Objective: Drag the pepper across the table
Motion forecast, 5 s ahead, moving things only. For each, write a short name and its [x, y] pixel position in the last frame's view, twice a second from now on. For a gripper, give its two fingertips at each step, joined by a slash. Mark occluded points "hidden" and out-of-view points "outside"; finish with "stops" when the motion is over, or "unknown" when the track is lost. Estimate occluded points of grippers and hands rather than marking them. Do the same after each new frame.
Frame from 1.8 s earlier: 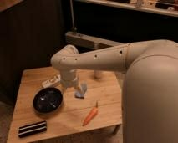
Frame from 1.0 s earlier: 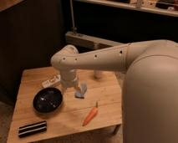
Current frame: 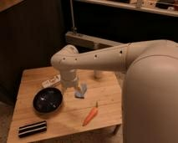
robot's right gripper: [63, 93]/[80, 91] [65, 91]/[83, 91] [83, 86]/[99, 90] [85, 89]/[101, 94] [85, 90]/[101, 95] [88, 93]/[104, 98] [95, 98]/[111, 105] [94, 105]/[109, 113] [89, 107]/[103, 114] [86, 109]/[101, 115] [86, 109]/[100, 117]

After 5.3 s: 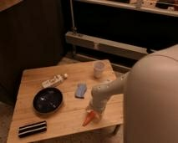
robot's right gripper: [86, 108]/[99, 117] [87, 108]/[100, 117] [88, 107]/[101, 117] [85, 108]/[99, 115] [86, 109]/[100, 115] [85, 109]/[99, 115] [85, 110]/[98, 115] [85, 110]/[97, 115] [86, 110]/[96, 114] [87, 111]/[95, 114] [86, 110]/[93, 112]

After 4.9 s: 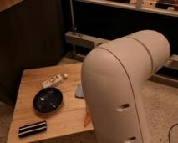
orange pepper: [89, 116] [87, 115] [86, 114] [86, 114] [83, 113] [81, 113] [79, 112] hidden hidden hidden hidden
robot's right gripper: [86, 110]/[94, 113] [85, 110]/[92, 112] [84, 109]/[91, 112] [83, 109]/[90, 111] [80, 108]/[88, 111] [77, 108]/[84, 110] [76, 108]/[83, 109] [72, 106]/[79, 107] [69, 106]/[77, 107] [68, 107]/[75, 107] [65, 107]/[72, 107]

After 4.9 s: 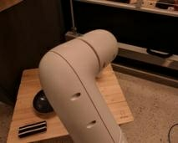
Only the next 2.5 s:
robot's right gripper: [66, 107]/[74, 107] [63, 107]/[71, 107] [62, 106]/[70, 107] [61, 105]/[69, 106] [61, 105]/[68, 105] [61, 103]/[69, 104]

